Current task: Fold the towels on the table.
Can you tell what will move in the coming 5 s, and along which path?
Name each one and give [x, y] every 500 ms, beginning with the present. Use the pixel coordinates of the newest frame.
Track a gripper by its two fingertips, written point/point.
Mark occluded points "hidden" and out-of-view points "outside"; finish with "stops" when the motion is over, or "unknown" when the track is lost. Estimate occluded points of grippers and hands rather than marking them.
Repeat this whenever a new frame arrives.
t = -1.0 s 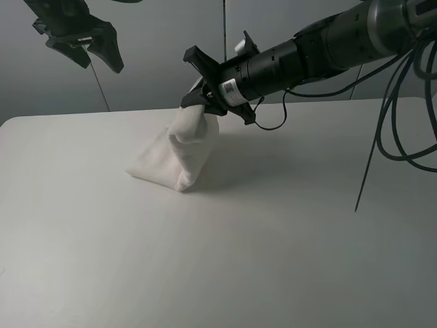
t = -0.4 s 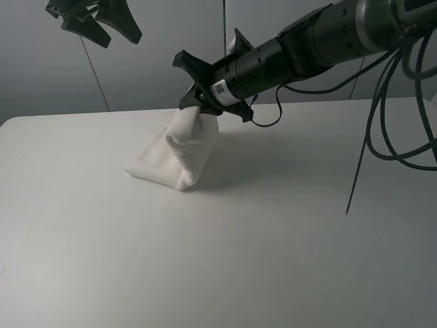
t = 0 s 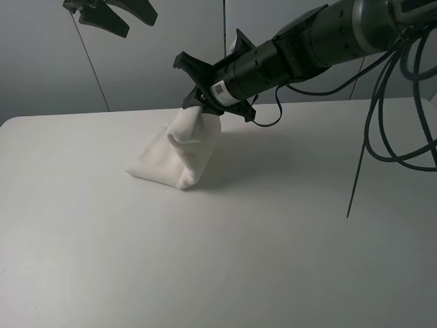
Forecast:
white towel: [180, 151] [179, 151] [183, 158] stops
left gripper: [126, 36]/[153, 25] [133, 32]/[160, 18] [134, 32]/[161, 17] [133, 33]/[160, 19] [120, 37]/[149, 28] [104, 42]/[135, 39] [80, 46]/[114, 49] [30, 51]/[70, 54] [3, 54]/[47, 57] outside outside
right gripper: [183, 107]/[188, 111] [176, 107]/[183, 111] [154, 93]/[189, 114] [147, 94]/[193, 116] [178, 98]/[213, 112] [217, 102]/[237, 106] [259, 104]/[270, 102] [312, 100]/[332, 101] [339, 98]/[365, 101] outside outside

